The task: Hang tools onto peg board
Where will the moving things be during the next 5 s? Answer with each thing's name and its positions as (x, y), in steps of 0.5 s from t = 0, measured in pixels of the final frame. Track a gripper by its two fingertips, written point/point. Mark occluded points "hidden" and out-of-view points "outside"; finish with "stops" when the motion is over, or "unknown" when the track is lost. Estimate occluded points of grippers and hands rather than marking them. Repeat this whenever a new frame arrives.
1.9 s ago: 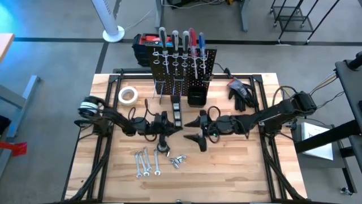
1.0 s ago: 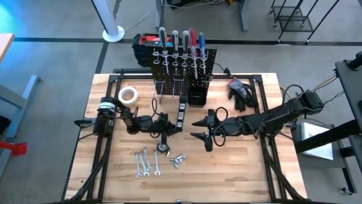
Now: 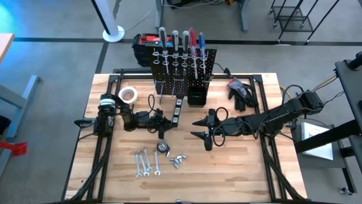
black spirit level: (178, 111) (179, 111) (178, 110) (178, 109) (178, 108) (179, 105) (179, 100) (180, 95) (181, 91) stops
robot's left gripper: (177, 124)/(177, 125) (178, 122)/(178, 125) (175, 121)/(176, 126) (173, 123)/(174, 128) (170, 123)/(171, 129) (167, 125)/(168, 132) (166, 125)/(167, 132) (166, 125)/(167, 133) (166, 126)/(167, 133) (164, 126)/(166, 133) (163, 128)/(164, 135)
robot's right gripper: (191, 132)/(192, 124) (191, 132)/(192, 124) (191, 129)/(193, 122) (182, 126)/(185, 122) (179, 117)/(179, 117) (178, 103)/(178, 103) (181, 95)/(181, 95) (182, 91)/(182, 91) (184, 86)/(184, 86) (184, 86)/(184, 86) (190, 100)/(190, 100)

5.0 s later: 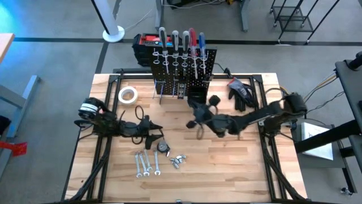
tape measure with strap: (163, 148) (163, 148) (164, 150) (165, 150) (166, 151) (165, 150) (165, 148) (165, 146) (168, 146) (189, 130) (184, 126)
robot's left gripper: (163, 128)/(164, 135) (163, 133)/(162, 141) (159, 142)/(160, 149) (163, 146)/(165, 154) (162, 148)/(164, 155) (167, 148)/(169, 156) (162, 140)/(165, 147) (153, 134)/(157, 142) (152, 134)/(155, 142) (156, 132)/(161, 139) (154, 125)/(159, 131)
robot's right gripper: (190, 100)/(190, 100) (196, 126)/(196, 126) (199, 134)/(199, 132) (196, 148)/(197, 140) (173, 158)/(175, 145) (165, 156)/(169, 143) (164, 153)/(169, 142) (166, 149)/(168, 142) (170, 149)/(172, 142) (189, 134)/(194, 128) (186, 129)/(190, 123)

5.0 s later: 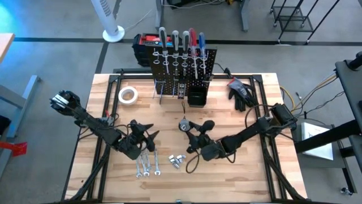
tape measure with strap: (184, 126) (180, 120) (182, 118) (184, 118) (184, 118) (182, 120) (183, 119) (183, 118) (183, 118) (182, 111) (181, 103)
robot's right gripper: (186, 129)/(190, 123) (183, 123)/(186, 117) (184, 121)/(188, 115) (186, 121)/(189, 115) (186, 121)/(190, 115) (185, 122)/(188, 117) (186, 121)/(189, 116) (186, 120)/(189, 114) (185, 121)/(188, 115) (181, 123)/(188, 111) (180, 114)/(182, 110)

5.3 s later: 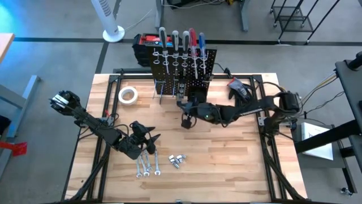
silver wrench: (157, 162) (157, 162) (157, 162) (157, 162) hidden hidden hidden hidden hidden (157, 122) (155, 116)
silver wrench: (144, 163) (144, 163) (144, 163) (144, 163) (144, 163) (143, 163) (142, 164) (140, 165) (138, 166) (135, 167) (135, 167)
silver wrench: (138, 165) (138, 165) (138, 165) (138, 165) (138, 165) (138, 165) (138, 165) (136, 165) (133, 165) (131, 165) (130, 165)
robot's left gripper: (155, 128)/(160, 134) (157, 129)/(161, 135) (158, 134)/(162, 141) (159, 148)/(161, 155) (153, 152)/(159, 158) (151, 153)/(158, 158) (147, 153)/(153, 157) (155, 155)/(155, 155) (163, 142)/(163, 142) (158, 123)/(158, 123) (156, 111)/(156, 111)
robot's right gripper: (178, 105)/(178, 105) (181, 93)/(181, 93) (182, 94)/(182, 94) (181, 123)/(182, 121) (187, 139)/(187, 137) (195, 138)/(196, 136) (198, 139)/(199, 137) (199, 138)/(199, 137) (199, 138)/(200, 137) stops

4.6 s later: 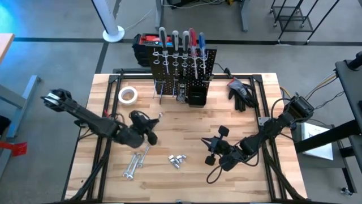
silver wrench: (157, 122) (154, 114) (157, 110) (158, 106) (159, 102) (160, 99) stops
silver wrench: (144, 156) (144, 156) (144, 156) (144, 156) (144, 156) (144, 156) (144, 156) (144, 156) (145, 154) (157, 145) (166, 138)
robot's left gripper: (158, 120)/(158, 120) (156, 111)/(156, 111) (158, 107)/(158, 107) (159, 104)/(159, 105) (160, 102)/(164, 106) (158, 124)/(161, 129) (147, 139)/(151, 143) (145, 140)/(148, 144) (149, 142)/(150, 142) (160, 136)/(160, 136) (166, 129)/(166, 129)
robot's right gripper: (201, 139)/(202, 139) (201, 139)/(202, 138) (200, 136)/(201, 135) (200, 136)/(201, 135) (200, 137)/(200, 136) (200, 137)/(200, 137) (200, 137)/(200, 137) (200, 138)/(200, 138) (199, 139)/(200, 138) (194, 137)/(194, 136) (176, 150)/(179, 142)

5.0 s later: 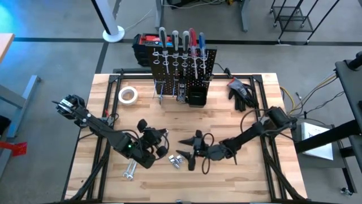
silver wrench: (166, 138) (166, 138) (166, 135) (162, 124) (160, 114) (160, 107) (160, 104) (157, 112) (160, 129) (161, 133) (161, 133)
robot's left gripper: (166, 129)/(166, 129) (166, 127)/(166, 127) (166, 127)/(166, 127) (158, 126)/(158, 126) (154, 124)/(154, 124) (151, 124)/(151, 124) (150, 124)/(150, 124) (148, 132)/(148, 132) (135, 149)/(135, 149) (139, 164)/(140, 165) (135, 163)/(139, 167)
robot's right gripper: (176, 150)/(179, 142) (167, 141)/(170, 133) (165, 136)/(165, 135) (162, 128)/(162, 128) (155, 115)/(155, 115) (157, 107)/(157, 107) (158, 104)/(159, 104) (153, 126)/(155, 122) (155, 146)/(156, 142) (162, 157)/(162, 152) (162, 156)/(162, 152)

